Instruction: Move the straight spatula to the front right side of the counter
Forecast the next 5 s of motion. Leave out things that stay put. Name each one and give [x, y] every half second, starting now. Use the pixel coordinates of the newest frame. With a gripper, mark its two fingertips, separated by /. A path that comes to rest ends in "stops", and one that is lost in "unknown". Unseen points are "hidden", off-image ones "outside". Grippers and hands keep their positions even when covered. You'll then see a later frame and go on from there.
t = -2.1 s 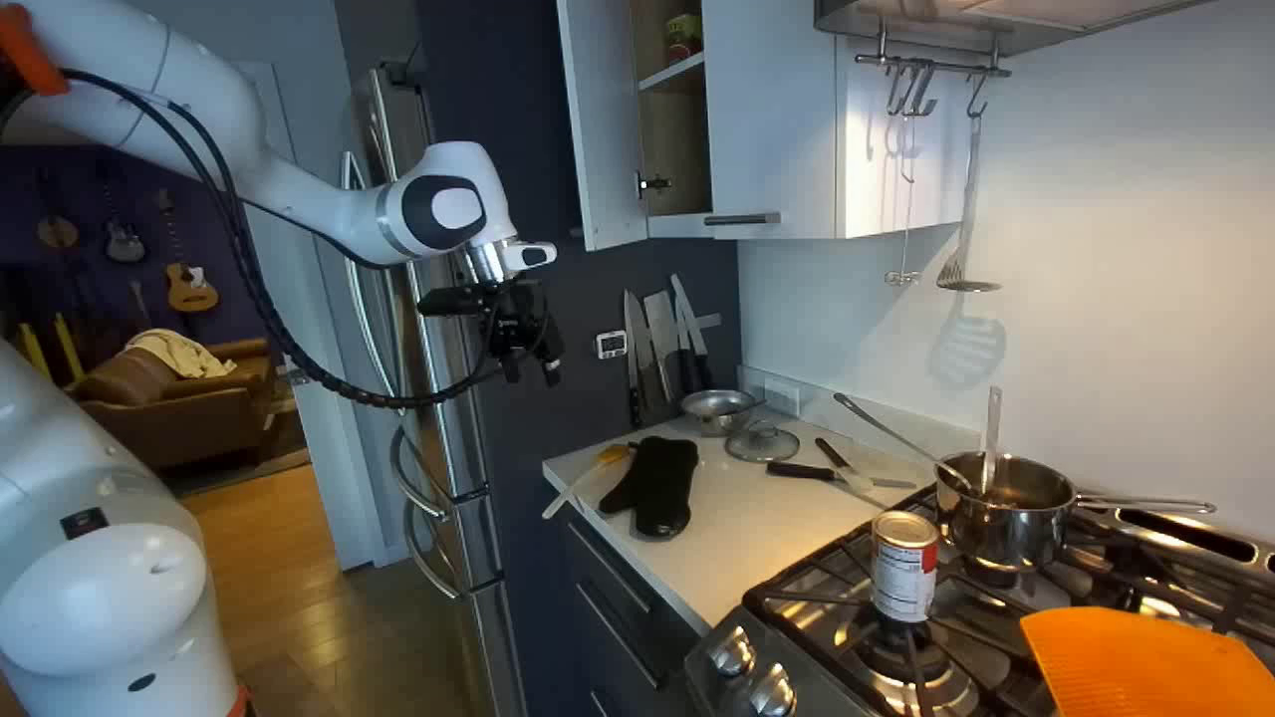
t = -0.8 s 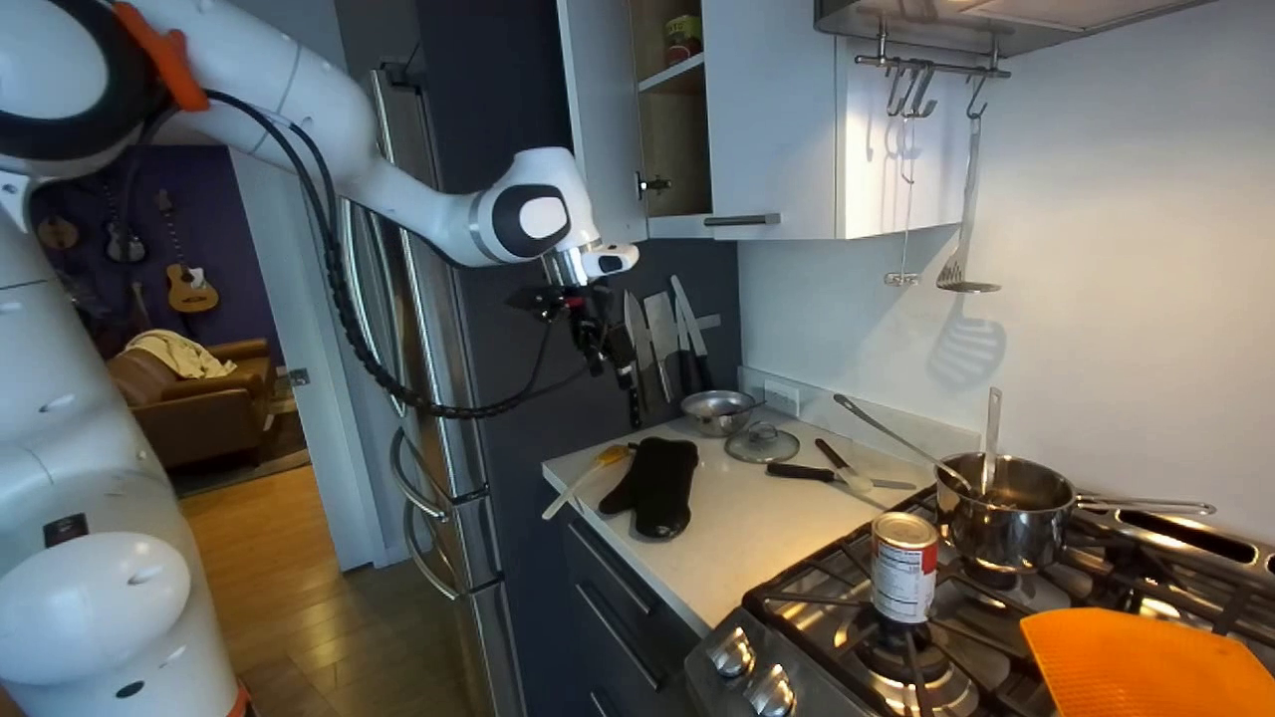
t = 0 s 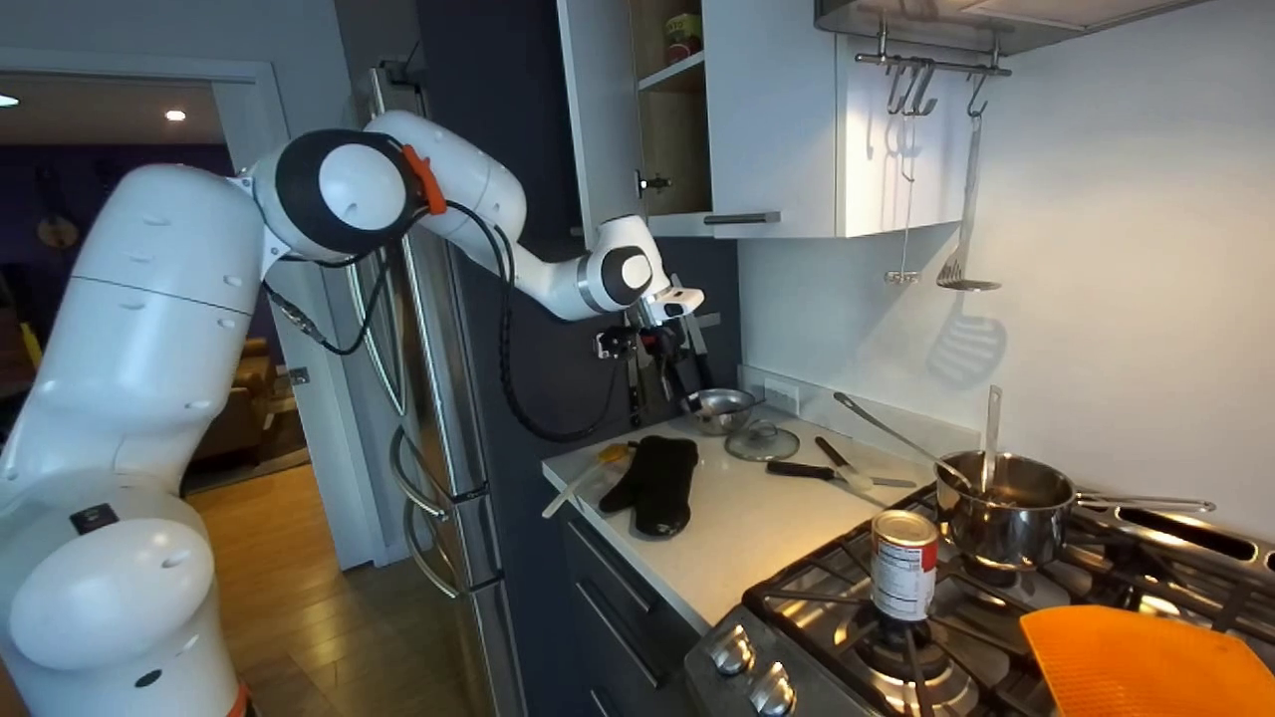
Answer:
gripper: [699, 411]/[683, 398] [720, 415]/[706, 406] [723, 413]/[709, 404] [755, 435]/[745, 423] [772, 461]/[762, 445] [779, 466]/[767, 449] [786, 472]/[770, 456] [796, 464]/[782, 453] [796, 447]/[793, 444] [791, 454]/[791, 454] [786, 458]/[786, 458]

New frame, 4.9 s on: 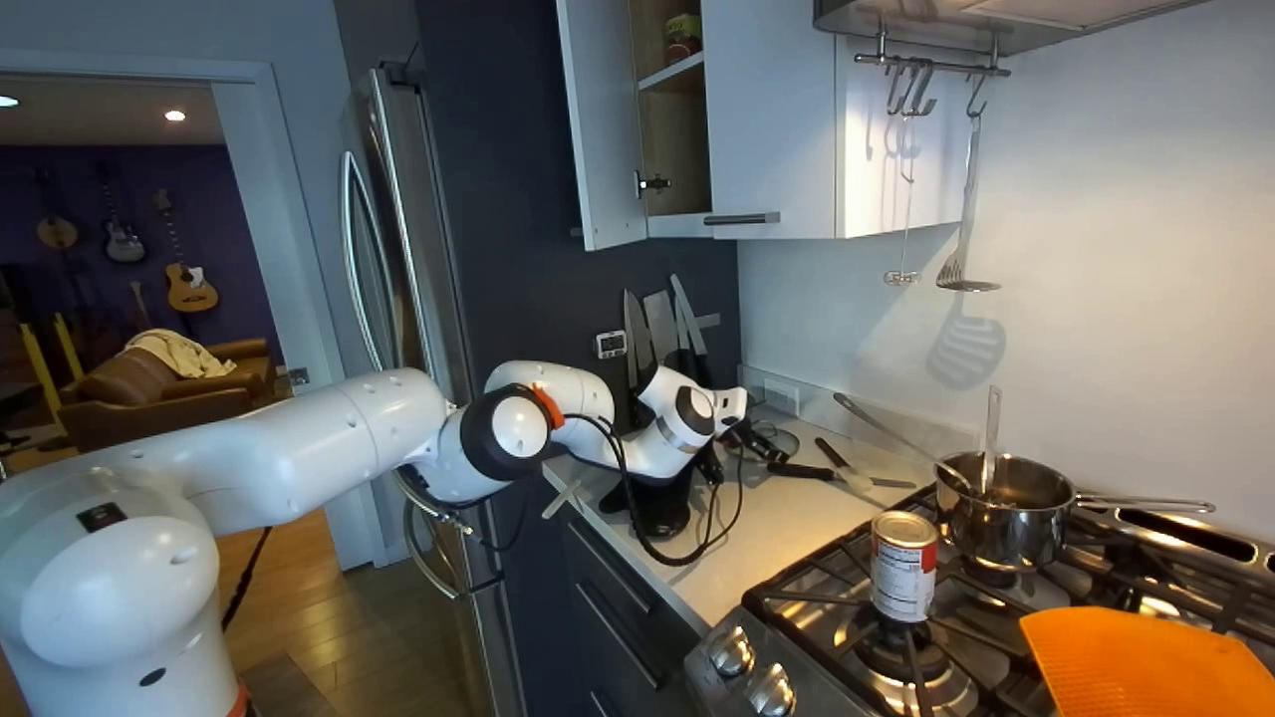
straight spatula with black handle: [837, 476] [837, 476] [837, 476] [837, 476] [837, 476] [837, 475] [837, 473] [826, 466] [808, 460] stops
small knife with brown handle: [843, 466] [843, 466] [843, 466] [843, 466] [843, 466] [843, 465] [842, 463] [829, 453] [811, 444] stops
gripper: [787, 459]/[786, 458] [782, 453]/[782, 453] [779, 454]/[779, 454] [779, 453]/[779, 453] [782, 455]/[782, 455] [778, 460]/[778, 460] [776, 463]/[776, 463] [778, 468]/[778, 468] [778, 487]/[778, 487] stops

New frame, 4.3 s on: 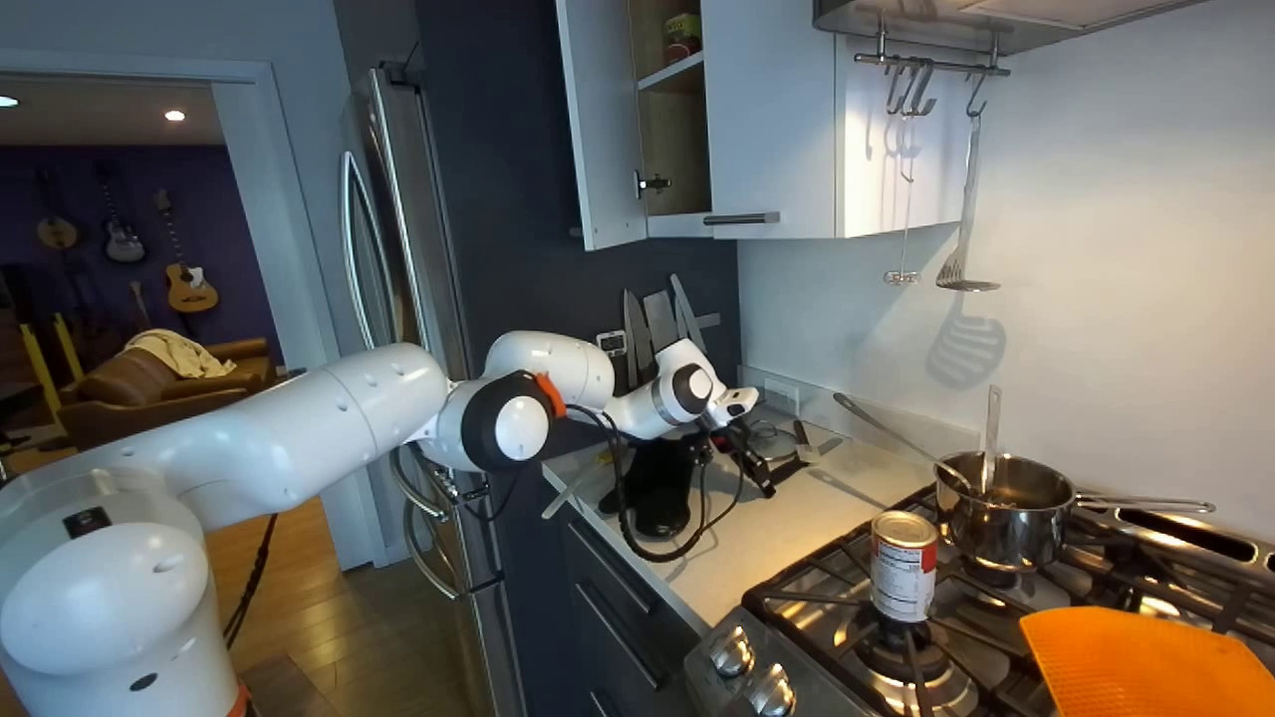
gripper: [773, 495]/[773, 495] [772, 497]/[771, 497] [783, 481]/[783, 481] [788, 467]/[788, 467] [784, 465]/[784, 465] [784, 468]/[783, 468] [777, 475]/[776, 475] [771, 486]/[770, 486] [755, 510]/[754, 510] [750, 513]/[750, 513] [726, 503]/[726, 503]

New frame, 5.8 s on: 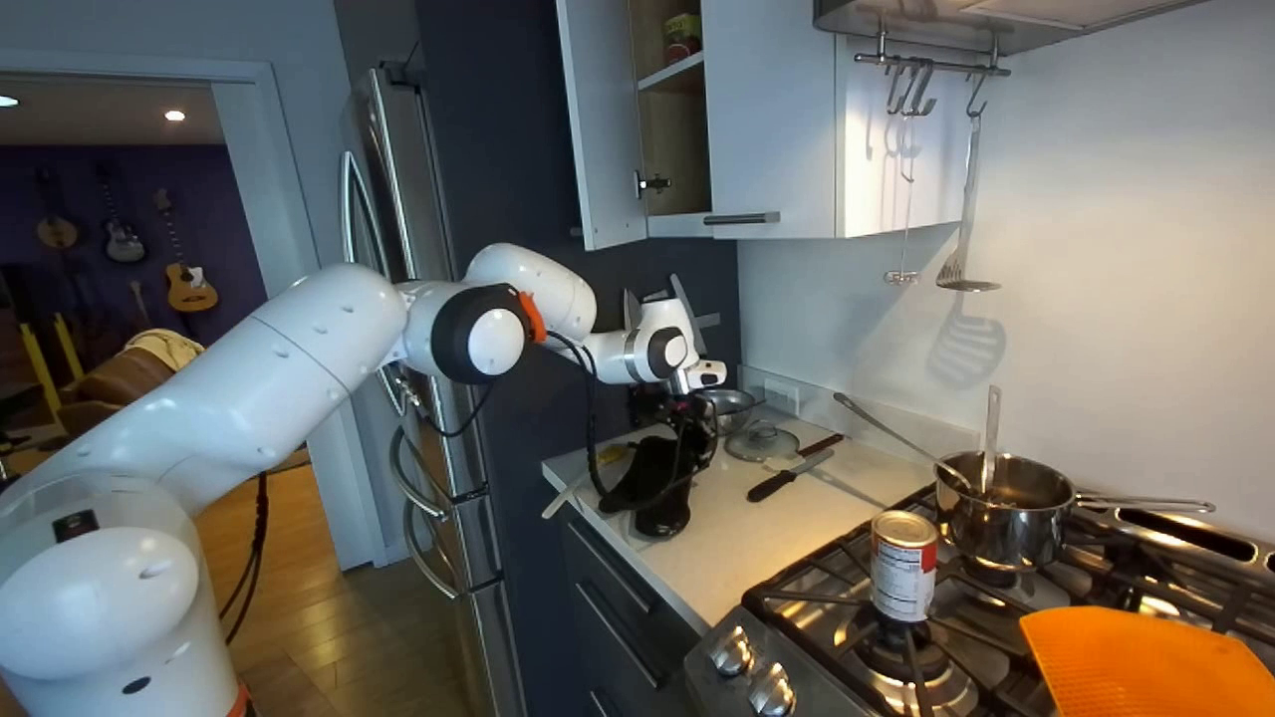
gripper: [706, 469]/[706, 469] [738, 464]/[724, 457] [748, 479]/[722, 465] [751, 479]/[722, 465] [775, 479]/[741, 467] [778, 481]/[742, 469] [780, 491]/[745, 479] [774, 496]/[758, 490] [770, 497]/[757, 493] stops

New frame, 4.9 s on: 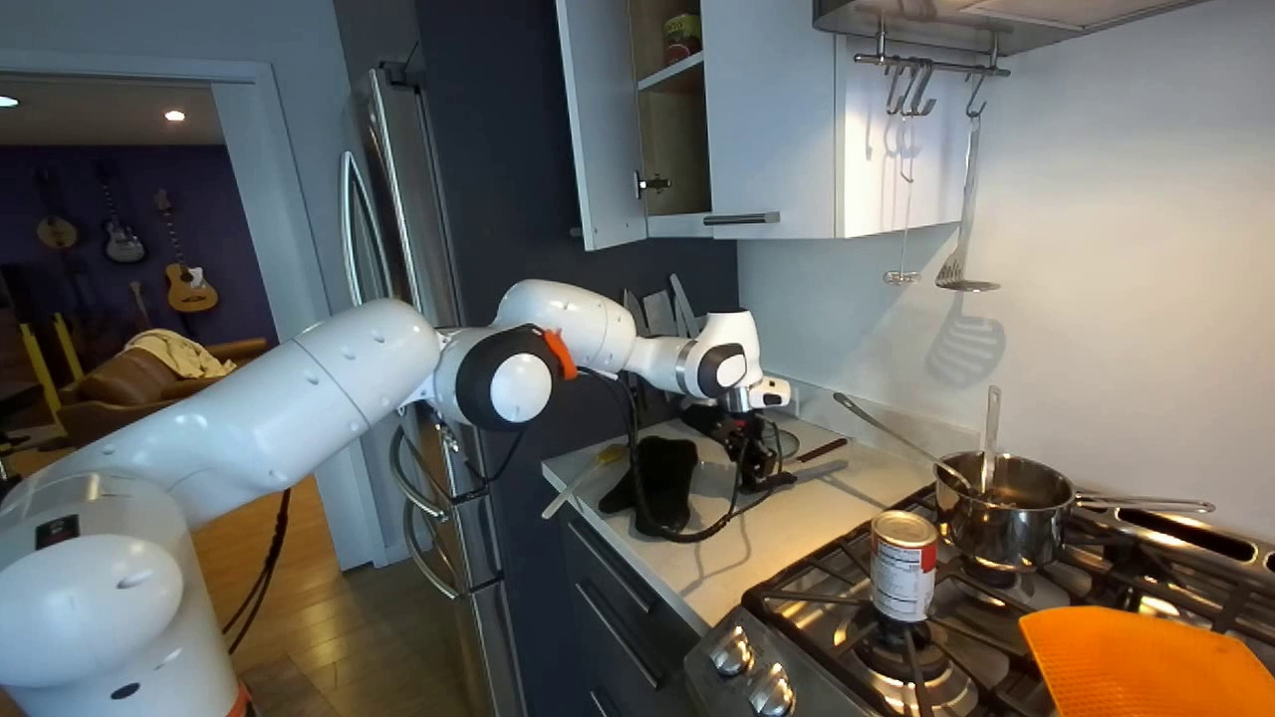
straight spatula with black handle: [789, 478] [779, 488] [770, 498] [761, 508] [756, 512] [754, 518] [759, 531] [764, 544] [767, 557] stops
gripper: [761, 492]/[751, 486] [757, 505]/[747, 498] [750, 513]/[741, 505] [719, 522]/[710, 514] [711, 532]/[701, 524] [711, 533]/[701, 526] [717, 541]/[706, 534] [724, 561]/[711, 554] [730, 585]/[717, 577] [734, 590]/[711, 577] [721, 533]/[683, 520]

